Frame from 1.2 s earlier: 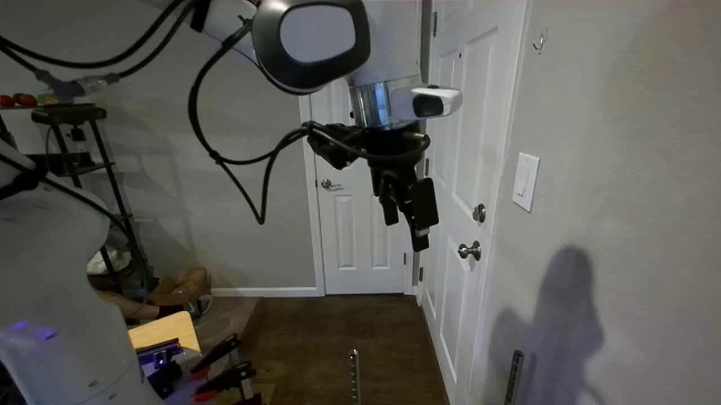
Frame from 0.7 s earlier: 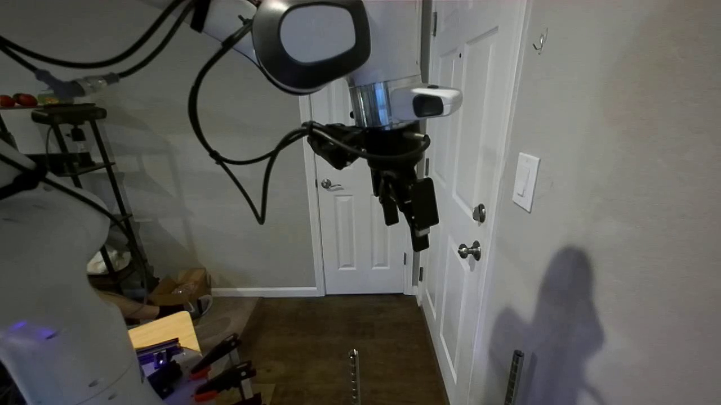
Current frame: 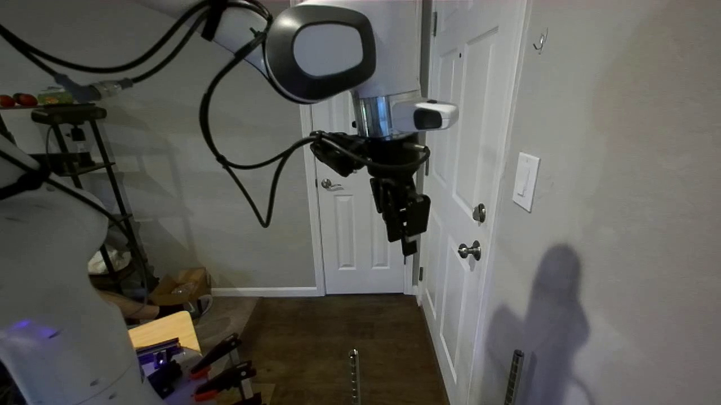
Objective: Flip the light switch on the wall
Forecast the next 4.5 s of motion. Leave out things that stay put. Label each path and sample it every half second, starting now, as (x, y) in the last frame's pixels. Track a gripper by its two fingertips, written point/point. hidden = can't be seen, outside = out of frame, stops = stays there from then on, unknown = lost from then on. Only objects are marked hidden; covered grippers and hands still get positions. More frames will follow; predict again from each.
gripper: (411, 254)/(396, 241) (409, 250)/(407, 249) (441, 245)/(440, 244) (472, 231)/(471, 231) (492, 224)/(490, 223) (491, 212)/(489, 212) (490, 208)/(489, 208) (494, 197)/(493, 197) (501, 194)/(499, 194) (509, 193)/(508, 193)

